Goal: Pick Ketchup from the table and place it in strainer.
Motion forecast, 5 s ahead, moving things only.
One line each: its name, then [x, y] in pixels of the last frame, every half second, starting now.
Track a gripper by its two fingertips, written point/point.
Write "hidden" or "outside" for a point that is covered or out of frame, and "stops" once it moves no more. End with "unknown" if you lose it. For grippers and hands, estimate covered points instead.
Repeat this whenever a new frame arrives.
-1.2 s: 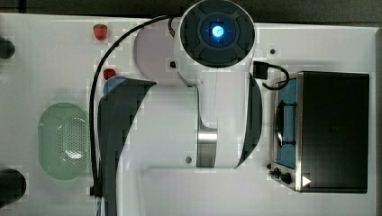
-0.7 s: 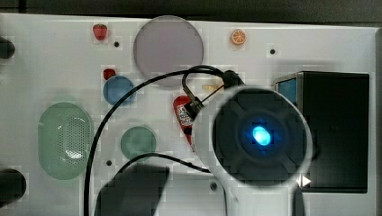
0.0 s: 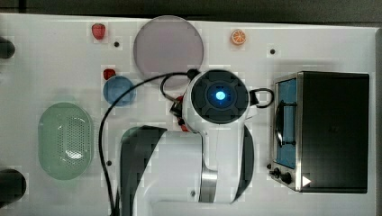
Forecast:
red ketchup bottle: [187, 121] hidden hidden [187, 121] [188, 121] [189, 120] [191, 117] [187, 114] [149, 122] [95, 132] [59, 136]
gripper: [217, 130]/[185, 115] [208, 120]/[177, 121] [207, 113]/[179, 117] [205, 126]/[180, 131] [204, 122]/[181, 126] [200, 122]/[183, 126] [209, 120]/[190, 123] [209, 113]/[185, 118] [165, 120]/[140, 122] [92, 134]/[70, 136] [63, 141]/[41, 142]

